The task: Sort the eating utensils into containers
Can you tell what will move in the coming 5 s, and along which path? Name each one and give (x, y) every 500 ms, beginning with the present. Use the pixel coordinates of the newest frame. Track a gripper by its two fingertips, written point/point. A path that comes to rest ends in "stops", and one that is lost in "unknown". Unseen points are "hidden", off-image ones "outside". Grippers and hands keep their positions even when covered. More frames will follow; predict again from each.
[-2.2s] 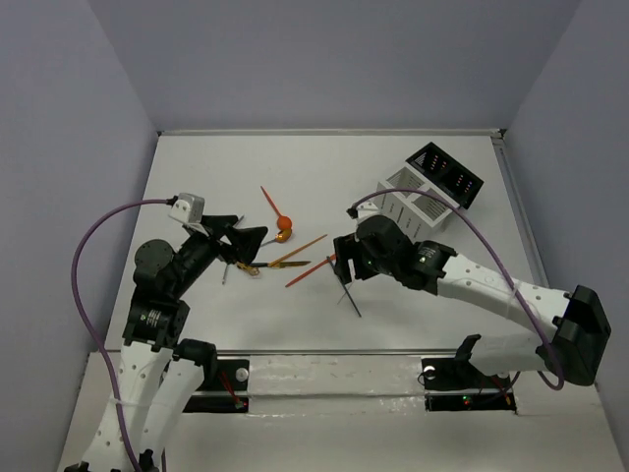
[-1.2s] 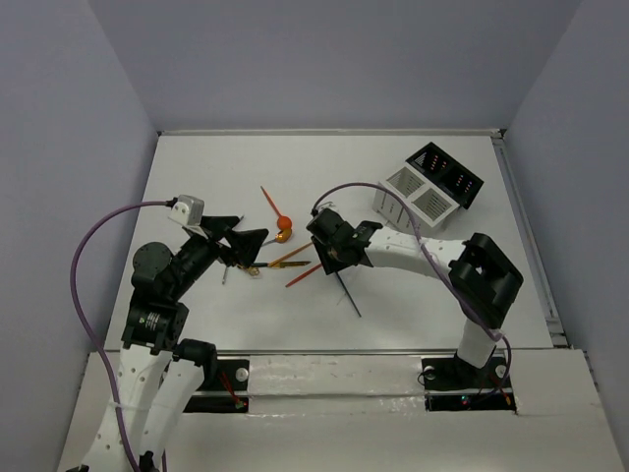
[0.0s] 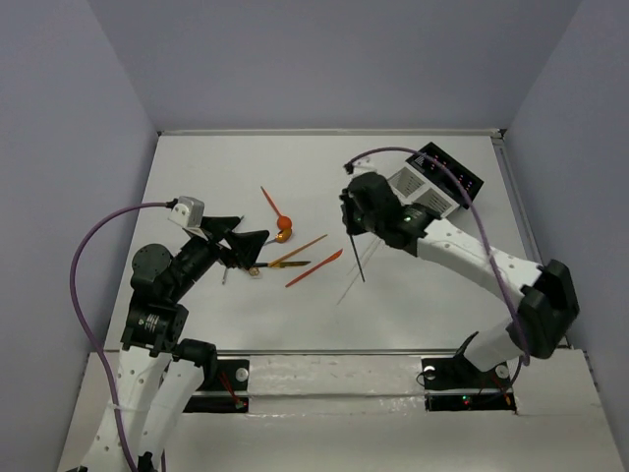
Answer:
dark blue chopstick: (354, 246) (423, 154) hidden hidden hidden hidden (429, 159) stops
white chopstick: (360, 271) (360, 271) (360, 271) (360, 271) (360, 271) (360, 271) (360, 271) (360, 271) (366, 275) (381, 289) (384, 291)
right gripper: (348, 234)/(354, 233) (422, 149)/(428, 150) (438, 124)/(444, 126) (429, 134)/(437, 136) (409, 158)/(419, 162) (379, 205)/(391, 210) (364, 251)/(376, 253) (362, 259)/(372, 261) (366, 262)/(373, 263) (377, 270)/(383, 270) (379, 272)/(385, 272)

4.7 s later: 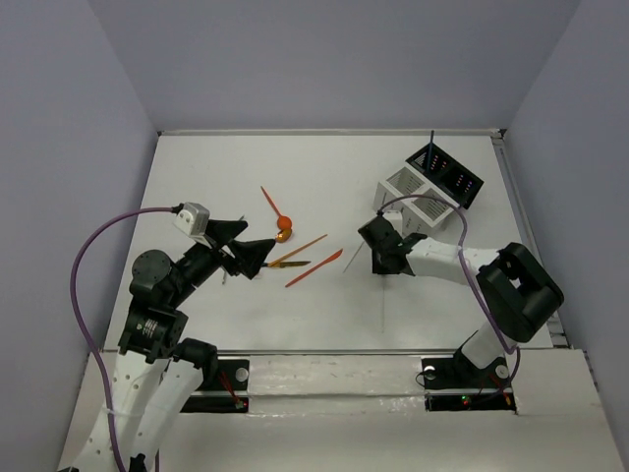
white chopstick: (383, 292) (384, 290) (424, 186) hidden hidden hidden hidden (430, 151) stops
white chopstick: (364, 242) (364, 242) (364, 242) (364, 242) (364, 242) (364, 242) (364, 242) (364, 242) (365, 242) (362, 264) (361, 271)
right gripper: (379, 273)/(385, 273) (379, 270)/(384, 270) (426, 168)/(432, 169) (441, 124)/(447, 126) (434, 128)/(440, 130) (412, 139)/(421, 143) (382, 181)/(394, 186) (359, 237)/(372, 242) (361, 241)/(368, 245) (358, 263)/(365, 264) (357, 264)/(364, 264)

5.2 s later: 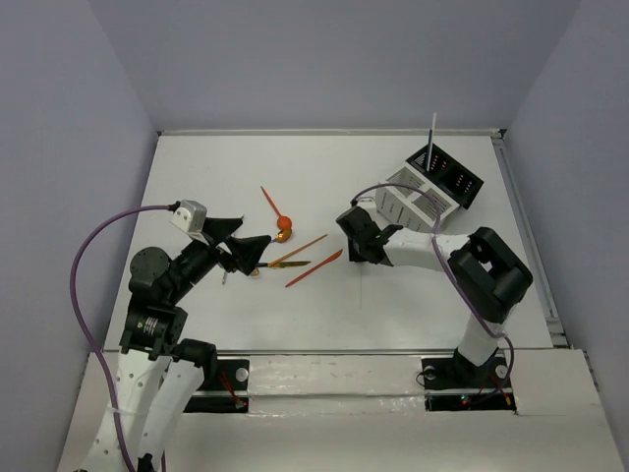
white chopstick: (361, 272) (362, 269) (382, 227) (441, 137) hidden hidden (432, 151) stops
right gripper: (357, 262)/(364, 262) (356, 253)/(363, 253) (378, 213)/(384, 213) (440, 125)/(446, 127) (435, 116)/(441, 118) (431, 122)/(439, 125) (403, 154)/(415, 158) (324, 258)/(337, 259) (309, 279)/(322, 279) (309, 275)/(319, 276) (318, 274)/(324, 276)

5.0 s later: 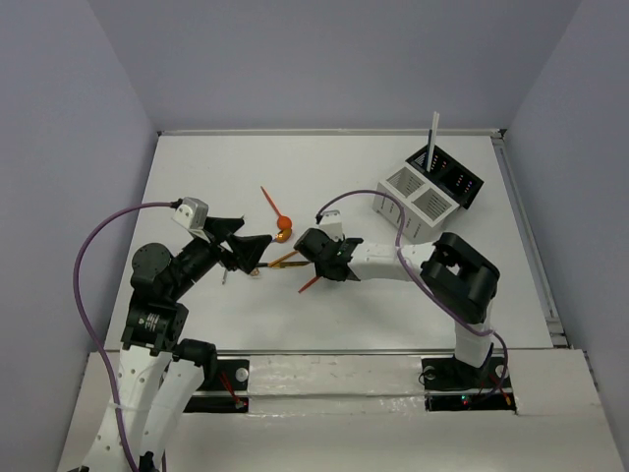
orange plastic knife: (325, 271) (334, 279) (340, 283) (344, 287) (343, 287) (339, 284) (339, 283) (344, 280) (389, 178) (418, 138) (409, 146)
right gripper: (318, 274)/(324, 276) (329, 282)/(336, 282) (333, 285)/(344, 283) (335, 286)/(351, 283) (333, 301)/(348, 298) (326, 291)/(338, 289) (335, 289)/(342, 287) (342, 286)/(349, 285) (384, 187)/(390, 191) (410, 152)/(416, 154) (398, 163)/(408, 167)

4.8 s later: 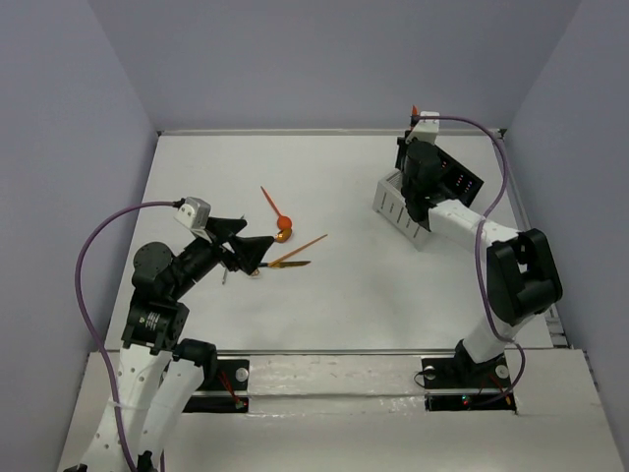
orange plastic knife: (409, 146) hidden (404, 180) (404, 180) (404, 180) (404, 180) (404, 180) (404, 180) (404, 180) hidden (404, 180)
yellow-orange chopstick: (298, 251) (298, 251) (298, 251) (298, 251) (298, 251) (298, 250) (306, 247) (324, 242) (337, 243) (382, 172) (440, 132)
left gripper: (247, 221)/(274, 238) (247, 221)/(274, 238) (239, 218)/(269, 233) (234, 217)/(265, 230) (235, 216)/(265, 230) (236, 216)/(266, 231) (237, 216)/(266, 231) (237, 216)/(266, 231) (237, 216)/(266, 231) (238, 217)/(267, 232) (244, 219)/(272, 234)
right gripper: (402, 157)/(409, 159) (392, 172)/(406, 177) (327, 227)/(339, 231) (289, 258)/(302, 259) (282, 265)/(297, 264) (284, 261)/(295, 260) (296, 253)/(303, 255) (321, 251)/(327, 252) (335, 251)/(342, 250) (378, 186)/(384, 188) (430, 148)/(435, 150)

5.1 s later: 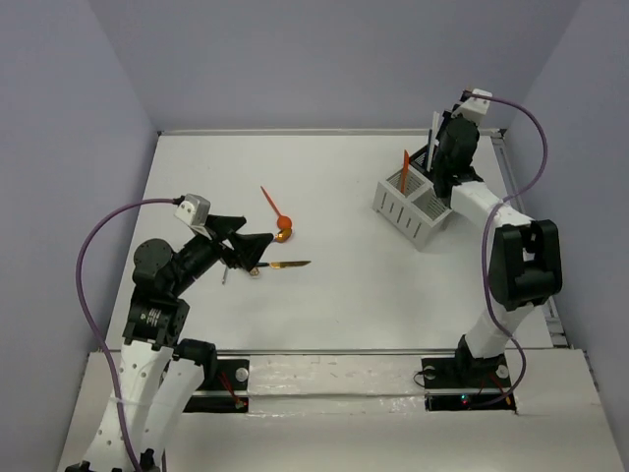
yellow-orange chopstick: (451, 127) (444, 123) hidden hidden (433, 159) stops
gold knife with dark handle: (281, 265) (281, 265) (281, 265) (281, 265) (281, 265) (281, 265) (281, 265) (305, 265) (316, 269) stops
left gripper: (246, 219)/(273, 235) (247, 219)/(274, 234) (247, 219)/(274, 234) (245, 218)/(272, 234) (241, 217)/(269, 232) (225, 217)/(258, 226) (220, 217)/(254, 224) (222, 217)/(255, 225) stops
right gripper: (439, 143)/(445, 145) (430, 141)/(437, 143) (426, 141)/(435, 144) (422, 138)/(433, 142) (299, 220)/(313, 234) (267, 240)/(286, 260) (252, 253)/(275, 274) (285, 263)/(309, 280) (300, 267)/(323, 289) (329, 307)/(344, 302) (321, 297)/(338, 294)

